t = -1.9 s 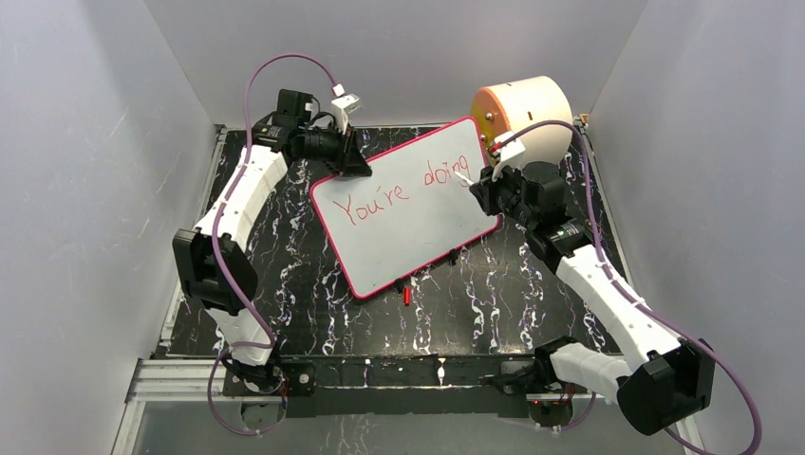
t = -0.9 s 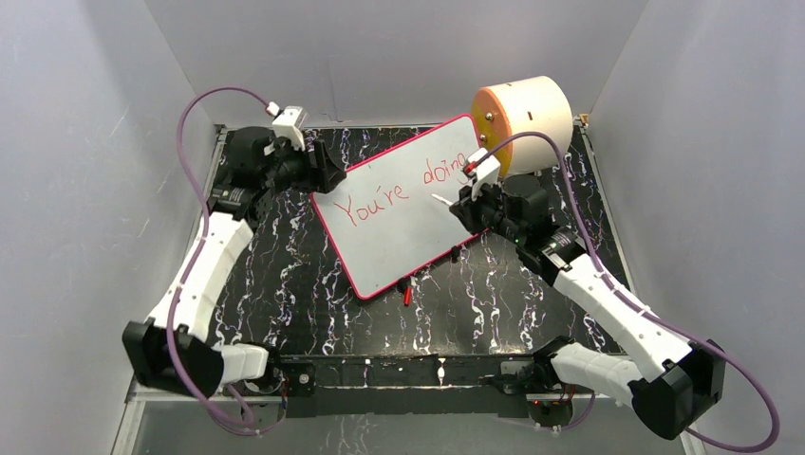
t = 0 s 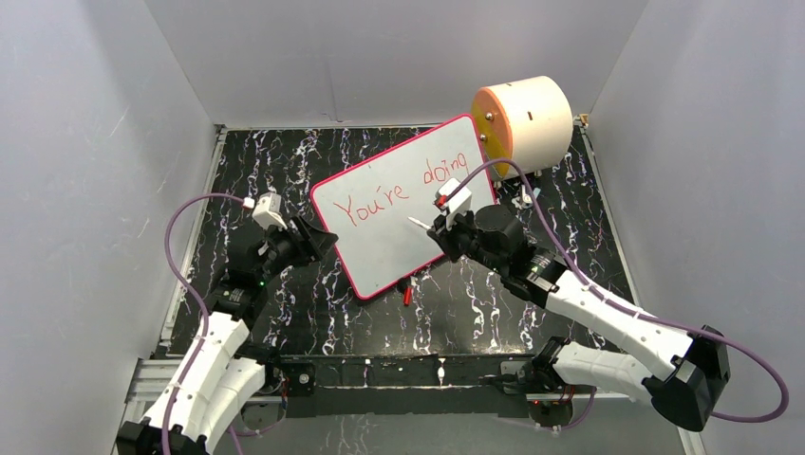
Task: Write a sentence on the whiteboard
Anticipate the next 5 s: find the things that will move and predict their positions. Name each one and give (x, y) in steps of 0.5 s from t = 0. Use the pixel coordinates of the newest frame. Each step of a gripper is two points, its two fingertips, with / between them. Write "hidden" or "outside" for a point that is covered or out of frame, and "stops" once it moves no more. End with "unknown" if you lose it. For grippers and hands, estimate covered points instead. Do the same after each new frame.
white marker pen: (428, 227) (425, 230) (421, 240) (411, 251) (401, 261) (392, 261) (386, 261) stops
robot's left gripper: (319, 238)/(335, 235) (334, 238)/(341, 236) stops
robot's right gripper: (428, 229)/(431, 227) (425, 232)/(428, 230) (421, 241)/(423, 239) (420, 253)/(423, 250) (408, 255)/(410, 253) (399, 253)/(401, 251) (395, 249)/(398, 246) (394, 247)/(396, 245) (391, 246)/(394, 243) (387, 249)/(389, 246) (391, 256)/(393, 254)

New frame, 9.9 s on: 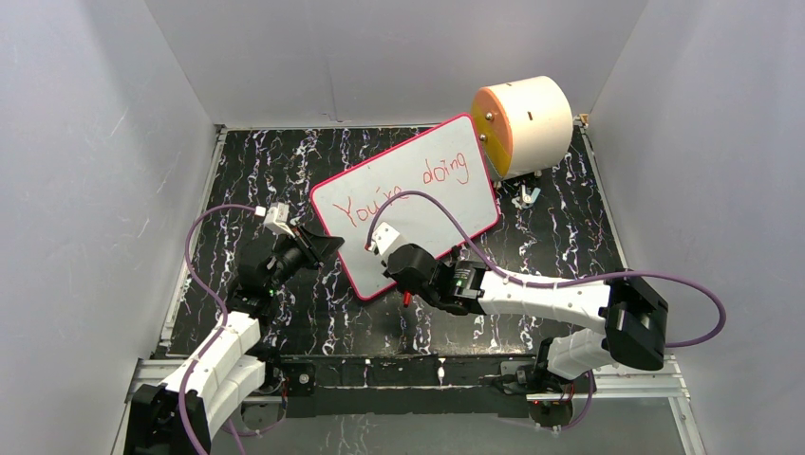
white marker pen: (386, 266) (389, 264) (396, 254) (396, 248) (395, 248) (398, 251) (399, 252) (400, 253) (400, 247) (401, 242) (404, 240)
robot's right gripper: (403, 266)/(405, 263) (405, 261)/(407, 258) (405, 249)/(407, 247) (402, 241)/(404, 239) (401, 240)/(403, 237) (405, 247)/(407, 245) (408, 255)/(410, 252) (408, 253)/(410, 251) (404, 245)/(406, 243) (404, 239)/(407, 237) (407, 236)/(410, 234)

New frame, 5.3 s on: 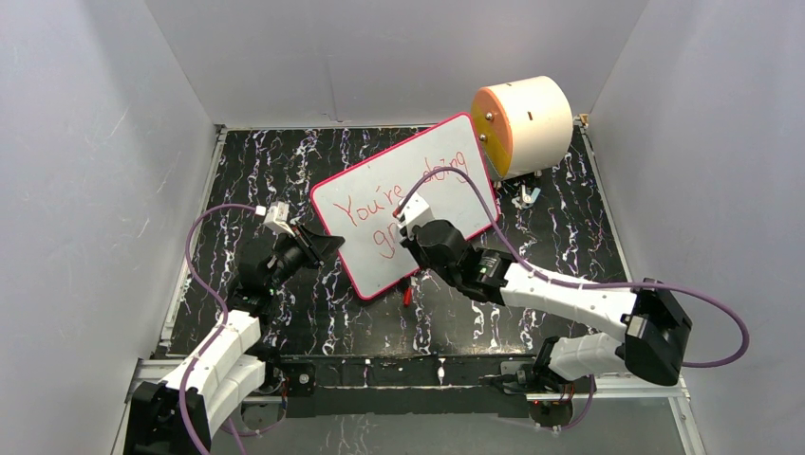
white marker pen: (406, 239) (413, 241) (410, 241) (411, 240) (415, 237) (415, 234) (411, 236) (415, 241) (419, 239) (427, 229) (426, 227)
robot's right gripper: (411, 237)/(414, 235) (415, 239)/(417, 237) (415, 242)/(417, 240) (417, 240)/(420, 238) (422, 237)/(424, 235) (419, 232)/(421, 230) (417, 236)/(419, 234) (423, 245)/(426, 243) (427, 242)/(430, 240) (432, 230)/(435, 228) (432, 229)/(435, 228)

